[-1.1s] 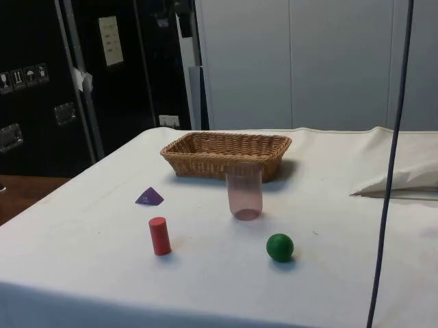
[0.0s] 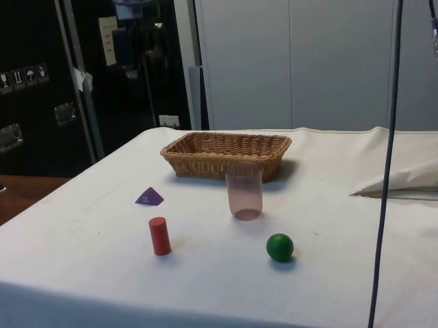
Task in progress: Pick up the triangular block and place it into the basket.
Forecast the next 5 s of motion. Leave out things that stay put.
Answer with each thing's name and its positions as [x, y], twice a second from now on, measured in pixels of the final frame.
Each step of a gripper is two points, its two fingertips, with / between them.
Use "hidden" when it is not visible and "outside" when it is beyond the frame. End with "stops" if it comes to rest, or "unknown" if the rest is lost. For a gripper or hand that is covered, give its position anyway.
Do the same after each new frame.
purple triangular block: [150, 197] [150, 197] [150, 197] [150, 197] [150, 197] [150, 197] [150, 197] [150, 197] [151, 197] [150, 192] [146, 170]
black robot gripper: [133, 83]/[160, 70] [131, 111]/[159, 96] [125, 135]/[152, 119] [132, 156]/[155, 140] [130, 176]/[151, 157] [135, 193]/[155, 174] [137, 198]/[158, 179] [139, 199]/[161, 180] [142, 201]/[157, 189] [142, 196]/[152, 188] [137, 175]/[147, 168]

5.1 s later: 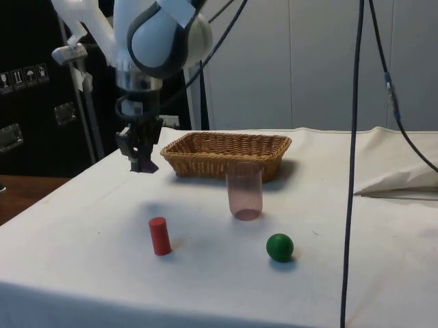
purple triangular block: [145, 165] [143, 143] [161, 125] [184, 121] [201, 125] [214, 134] [226, 143] [229, 143] [232, 145] [233, 152] [233, 152]
black robot gripper: [136, 170]/[146, 163] [134, 148]/[144, 141] [152, 130]/[161, 123] [176, 125]/[185, 118] [193, 129]/[202, 122] [206, 139]/[214, 132] [219, 148]/[227, 141] [217, 152]/[229, 141] [215, 154]/[230, 141] [211, 147]/[227, 133] [208, 128]/[225, 115]

